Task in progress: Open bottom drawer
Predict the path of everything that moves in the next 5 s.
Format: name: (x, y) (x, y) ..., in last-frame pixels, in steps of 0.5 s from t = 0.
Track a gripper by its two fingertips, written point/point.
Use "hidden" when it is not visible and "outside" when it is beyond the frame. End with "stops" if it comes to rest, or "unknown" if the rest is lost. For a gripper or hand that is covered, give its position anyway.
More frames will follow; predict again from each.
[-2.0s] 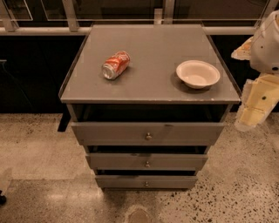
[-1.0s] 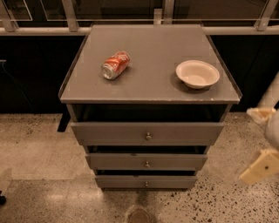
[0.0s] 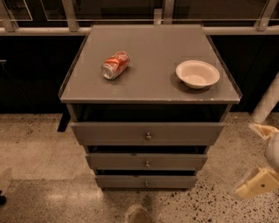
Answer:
robot gripper with yellow fingers: (250, 126)/(234, 195) (237, 155)/(211, 212) (226, 168)/(198, 218) (217, 175)/(191, 219) (214, 185)/(191, 221) (210, 195)/(188, 221) (206, 199)/(180, 221) (200, 200)/(176, 219) (191, 203)/(179, 213) (181, 197)/(177, 201) (176, 192)/(175, 195)

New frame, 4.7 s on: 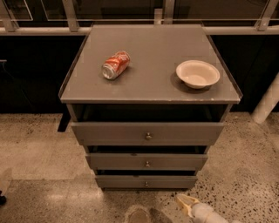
robot gripper with yellow fingers: (178, 195)/(176, 198) (176, 191)/(174, 193) (170, 186)/(169, 189) (167, 181)/(165, 183) (165, 175)/(163, 178) (168, 172)/(165, 175) (168, 171)/(166, 173) (168, 171)/(165, 173) (167, 171)/(165, 173) (167, 173)/(165, 175) (168, 174)/(166, 176)

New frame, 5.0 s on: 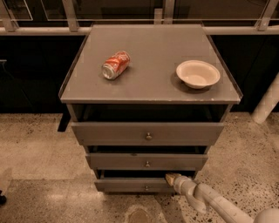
grey wooden drawer with knob: (146, 182) (146, 182) (146, 182) (146, 182) (146, 183) (146, 185) (146, 187) (146, 191) (146, 193) (146, 195) (146, 196)
robot gripper with yellow fingers: (168, 174)/(166, 176) (167, 172)/(165, 174) (167, 171)/(165, 173) (167, 172)/(165, 174) (169, 174)/(167, 176) (170, 177)/(168, 179) (174, 183)/(173, 186) (174, 187)/(173, 190) (175, 195)/(174, 198) (175, 199)/(174, 201) (176, 195)/(175, 197)

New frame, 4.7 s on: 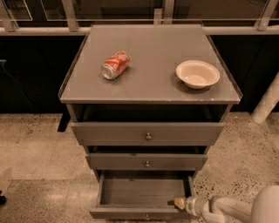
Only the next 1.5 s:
robot gripper with yellow fingers: (175, 200)/(174, 203) (176, 192)/(175, 195) (177, 184)/(176, 187) (178, 179)/(176, 181)

